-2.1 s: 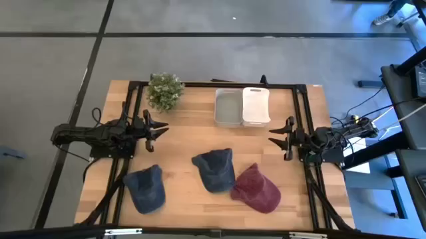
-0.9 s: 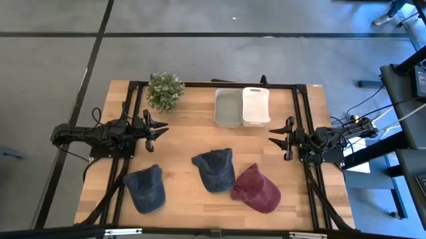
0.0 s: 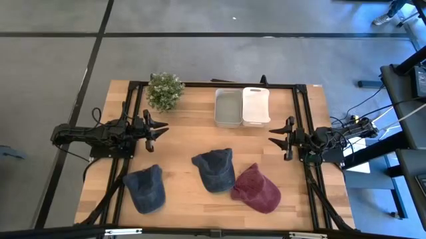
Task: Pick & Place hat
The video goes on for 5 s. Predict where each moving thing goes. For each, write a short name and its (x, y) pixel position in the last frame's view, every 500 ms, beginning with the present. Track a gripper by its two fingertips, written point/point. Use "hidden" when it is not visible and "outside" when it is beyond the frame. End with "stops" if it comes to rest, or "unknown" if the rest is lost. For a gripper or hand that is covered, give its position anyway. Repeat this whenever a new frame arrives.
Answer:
robot's left gripper: (168, 125)/(169, 128) (168, 125)/(169, 128) (168, 125)/(169, 128) (168, 125)/(169, 128) (168, 125)/(169, 128) (168, 125)/(169, 128) (168, 124)/(169, 132) (173, 123)/(174, 131) (205, 139)/(205, 147) (214, 145)/(214, 152) (210, 148)/(211, 154)

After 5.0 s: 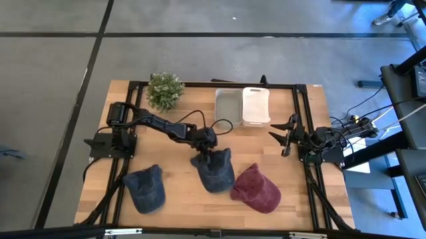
navy blue cap: (214, 170) (213, 165) (213, 152) (222, 108) (218, 96) (220, 98) (224, 104) stops
robot's left gripper: (210, 148)/(211, 154) (211, 148)/(211, 149) (213, 133)/(214, 134) (214, 94)/(214, 94) (217, 83)/(218, 84) (220, 89)/(221, 89) (220, 90)/(221, 91) (220, 90)/(223, 93) (221, 88)/(223, 93) (226, 105)/(226, 113) (227, 110)/(226, 118)
robot's right gripper: (269, 132)/(271, 126) (269, 132)/(271, 125) (269, 132)/(271, 126) (269, 132)/(271, 126) (269, 132)/(271, 125) (269, 132)/(271, 125) (269, 132)/(271, 125) (269, 132)/(271, 125) (269, 141)/(269, 134) (261, 159)/(262, 153) (256, 177)/(258, 172)

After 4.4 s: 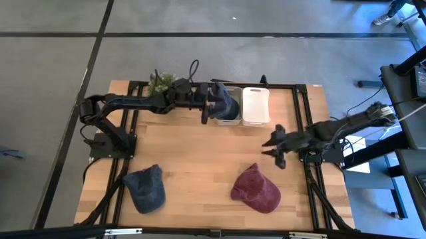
maroon cap: (256, 189) (257, 189) (257, 189) (258, 187) (261, 157) (265, 119) (261, 108) (256, 104) (250, 100) stops
robot's left gripper: (225, 101)/(226, 109) (227, 109)/(227, 117) (226, 111)/(226, 119) (226, 111)/(226, 119) (223, 108)/(223, 117) (219, 109)/(218, 118) (217, 113)/(216, 122) (212, 114)/(213, 123) (211, 113)/(212, 122) stops
robot's right gripper: (262, 154)/(262, 147) (257, 175)/(259, 170) (256, 178)/(258, 173) (257, 174)/(257, 174) (259, 148)/(259, 147) (271, 110)/(271, 110) (267, 97)/(267, 97) (257, 90)/(257, 90) (252, 92)/(252, 91) (253, 89)/(253, 88) (250, 90)/(251, 84)

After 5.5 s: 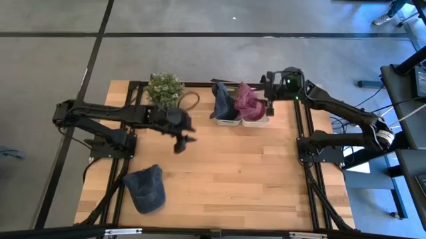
navy blue cap: (146, 189) (146, 189) (146, 189) (146, 189) (147, 191) (148, 190) (164, 182) (187, 127) (203, 106) (217, 96) (223, 93)
robot's left gripper: (195, 133)/(196, 141) (164, 165)/(167, 172) (139, 171)/(145, 177) (138, 172)/(144, 177) (140, 172)/(145, 178) (147, 173)/(148, 174) (162, 163)/(162, 163) (183, 129)/(183, 129) (191, 97)/(191, 97) (214, 86)/(214, 87) (219, 77)/(219, 77)
robot's right gripper: (251, 100)/(251, 92) (248, 111)/(248, 103) (247, 111)/(247, 103) (245, 108)/(245, 100) (245, 108)/(245, 100) (246, 108)/(245, 101) (246, 108)/(245, 101) (245, 113)/(245, 106) (246, 115)/(245, 108) (244, 119)/(243, 111) (248, 117)/(248, 110)

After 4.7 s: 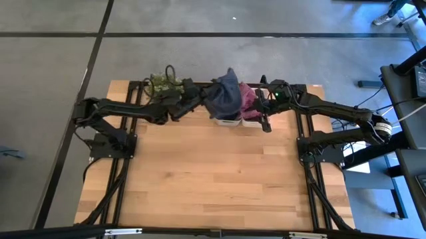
navy blue cap: (223, 95) (223, 92) (222, 89) (222, 86) (227, 88) (232, 91) (236, 93) (234, 93) (231, 93) (229, 94) (227, 95)
robot's left gripper: (219, 82)/(219, 82) (224, 78)/(224, 78) (222, 79)/(222, 79) (217, 79)/(217, 79) (224, 78)/(224, 78) (238, 78)/(239, 78) (244, 86)/(244, 86) (240, 90)/(241, 90) (234, 93)/(234, 93) (225, 85)/(225, 86) (226, 87)/(227, 87)
robot's right gripper: (245, 120)/(244, 113) (250, 119)/(249, 111) (253, 122)/(252, 115) stops

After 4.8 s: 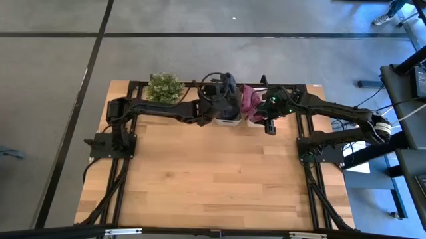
robot's left gripper: (226, 85)/(227, 85) (229, 86)/(229, 86) (231, 89)/(232, 89) (231, 85)/(235, 87) (219, 94)/(225, 97) (220, 104)/(225, 107) (222, 101)/(227, 104) (222, 95)/(226, 99) (203, 124)/(204, 130) (181, 127)/(182, 133) (174, 123)/(175, 129)
robot's right gripper: (255, 124)/(254, 117) (255, 124)/(254, 117) (255, 124)/(254, 117) (255, 124)/(254, 117) (255, 124)/(255, 117) (254, 123)/(254, 116) (252, 121)/(252, 114) (250, 121)/(250, 114) (254, 134)/(253, 127) (257, 137)/(257, 131) (259, 137)/(259, 131)

